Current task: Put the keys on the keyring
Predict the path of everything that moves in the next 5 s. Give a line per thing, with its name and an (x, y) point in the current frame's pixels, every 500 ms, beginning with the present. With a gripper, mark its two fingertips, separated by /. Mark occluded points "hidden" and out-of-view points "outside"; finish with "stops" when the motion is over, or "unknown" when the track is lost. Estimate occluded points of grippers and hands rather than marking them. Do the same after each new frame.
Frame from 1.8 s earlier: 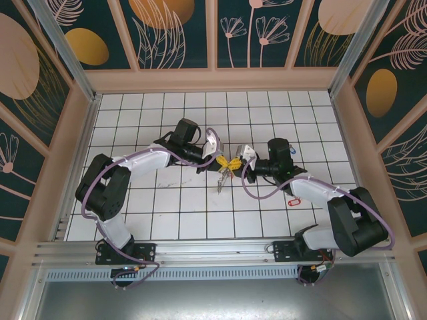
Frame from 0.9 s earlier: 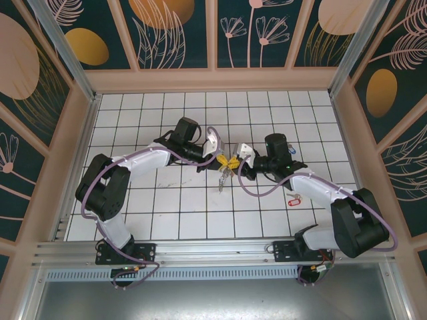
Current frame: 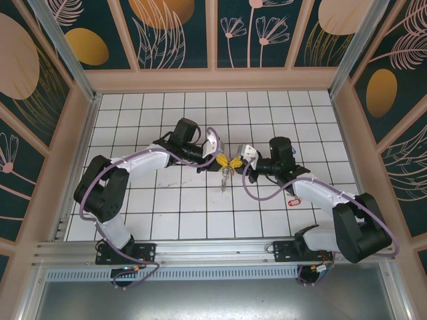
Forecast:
key with red tag: (232, 171) (233, 170) (233, 170) (233, 169) (228, 167) (225, 168) (223, 170) (221, 172) (221, 177) stops
robot's left gripper: (227, 163)/(227, 166) (227, 161)/(227, 165) (228, 161)/(228, 164) (228, 163)/(228, 163) (225, 159)/(225, 160) (222, 159)/(222, 160) (221, 158)/(222, 158) (223, 160)/(223, 160) stops
robot's right gripper: (231, 164)/(231, 164) (231, 163)/(231, 163) (231, 163)/(231, 163) (231, 162)/(231, 162) (244, 153)/(247, 148) (298, 151)/(302, 154) (288, 138)/(296, 142) (282, 138)/(290, 141) (284, 141)/(291, 143) (286, 144)/(290, 144) (284, 145)/(290, 146)

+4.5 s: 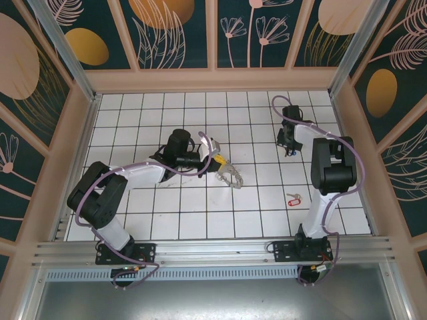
key with blue tag: (290, 152) (290, 152) (290, 152) (286, 153) (278, 156) (274, 157) stops
robot's right gripper: (286, 143)/(290, 144) (284, 145)/(290, 146) (286, 139)/(294, 143) (281, 146)/(288, 151) (265, 150)/(272, 155) (275, 143)/(282, 148) (269, 144)/(275, 146) (270, 150)/(274, 151) stops

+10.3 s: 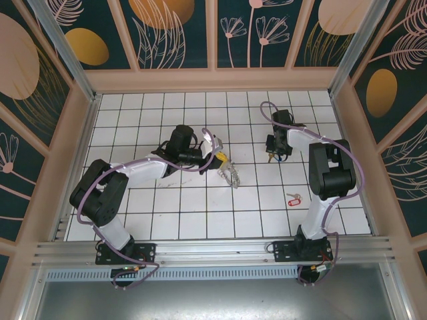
key with blue tag: (275, 157) (275, 157) hidden hidden (243, 161) (236, 166) (236, 183) (238, 179) (238, 177) stops
key with red tag: (222, 174) (222, 174) (222, 173) (223, 174) (223, 175) (227, 177) hidden (234, 181) stops
robot's left gripper: (226, 160)/(226, 161) (226, 160)/(227, 161) (227, 159)/(227, 159) (227, 157)/(227, 157) (227, 162)/(227, 162) (229, 164)/(230, 164) (231, 172)/(231, 172) (231, 179)/(231, 179) (233, 172)/(233, 173) stops
robot's right gripper: (273, 150)/(275, 150) (274, 151)/(275, 151) (272, 143)/(272, 143) (257, 145)/(257, 145) (245, 157)/(245, 157) (237, 165)/(237, 165) (236, 178)/(236, 178) (242, 174)/(242, 174) (240, 176)/(240, 176) (238, 172)/(238, 172) (237, 171)/(237, 171)

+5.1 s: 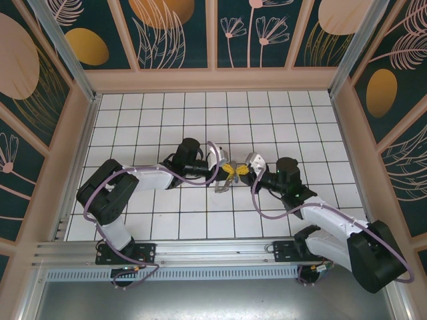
key with blue tag: (236, 176) (236, 175) (236, 172) (236, 170) (236, 169) (235, 168) stops
key with red tag: (234, 181) (234, 180) (233, 179) (234, 176) (234, 175) (234, 174) (234, 173) (234, 173) hidden (234, 171) (233, 171)
robot's left gripper: (233, 172)/(234, 173) (234, 172)/(234, 172) (233, 171)/(233, 171) (232, 168)/(232, 168) (233, 165)/(233, 167) (233, 164)/(235, 167) (233, 164)/(234, 168) (234, 165)/(234, 165) stops
robot's right gripper: (237, 170)/(237, 170) (235, 169)/(235, 168) (237, 166)/(238, 166) (239, 164)/(239, 164) (237, 162)/(237, 162) (235, 161)/(235, 161) (234, 161)/(234, 161) (234, 160)/(234, 160) (237, 159)/(237, 159) (235, 160)/(235, 160) (233, 160)/(234, 160)

